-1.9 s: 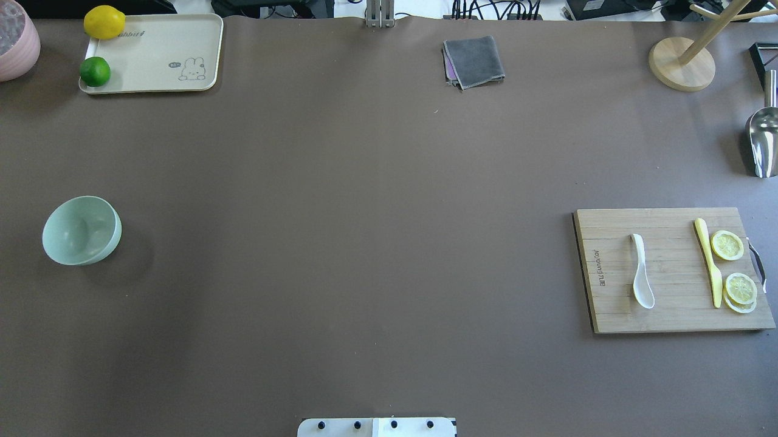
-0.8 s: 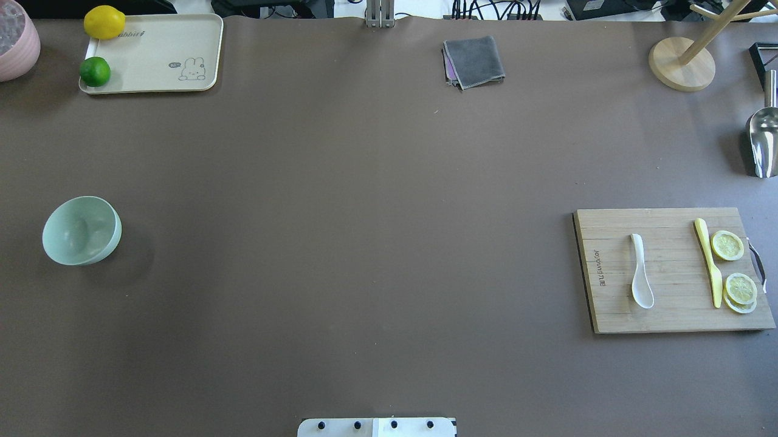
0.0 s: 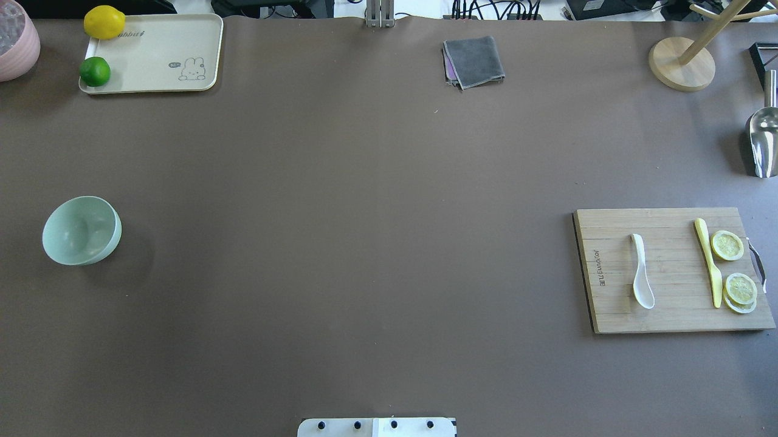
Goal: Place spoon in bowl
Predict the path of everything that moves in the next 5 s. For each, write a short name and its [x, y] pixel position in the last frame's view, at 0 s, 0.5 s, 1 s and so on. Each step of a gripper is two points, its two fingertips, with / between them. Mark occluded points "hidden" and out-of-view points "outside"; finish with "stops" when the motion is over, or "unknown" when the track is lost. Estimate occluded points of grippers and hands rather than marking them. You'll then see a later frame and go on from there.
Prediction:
mint green bowl: [81, 231] [81, 231] [81, 231] [84, 231] [100, 230] [156, 207] [296, 201] [355, 217] [375, 224] stops
robot's left gripper: outside outside/[12, 163] [7, 194]/[41, 208] [46, 220]/[76, 232] [78, 228]/[82, 229] [150, 194]/[152, 195] [280, 204]/[282, 204] [340, 221]/[343, 221] [324, 205]/[357, 207] [176, 153]/[218, 158] [58, 142]/[96, 156]
robot's right gripper: outside [759, 208]/outside [719, 221]/[768, 227] [716, 222]/[765, 227] [715, 221]/[765, 226] [715, 221]/[764, 226] [714, 220]/[764, 225] [713, 220]/[763, 225] [712, 220]/[761, 226] [695, 225]/[744, 233] [654, 246]/[697, 254]

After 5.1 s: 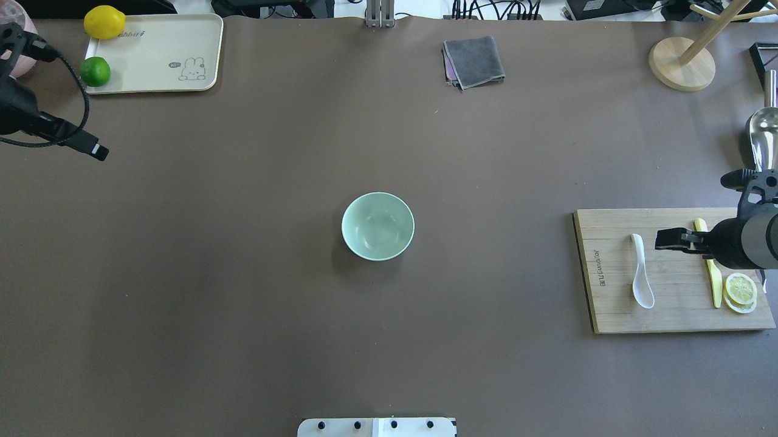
white ceramic spoon: [642, 273] [642, 273] [642, 273] [641, 273] [631, 270] [556, 249] [437, 224] [420, 221] [402, 218] [389, 216] [389, 216]
robot's left gripper: [54, 143]/[92, 158] [47, 145]/[85, 161] [47, 145]/[84, 161] [47, 145]/[85, 161] [48, 145]/[85, 161] [48, 145]/[85, 160] [48, 144]/[85, 160] [48, 145]/[86, 160] [49, 145]/[86, 161] [44, 146]/[81, 162] [13, 164]/[52, 179]
robot's right gripper: [649, 249]/[691, 256] [629, 255]/[660, 259] [628, 257]/[655, 260] [633, 259]/[649, 261] [626, 255]/[635, 256] [537, 231]/[546, 233] [427, 208]/[434, 213] [392, 205]/[399, 210] [384, 184]/[420, 205] [468, 171]/[518, 184] [609, 162]/[664, 160]

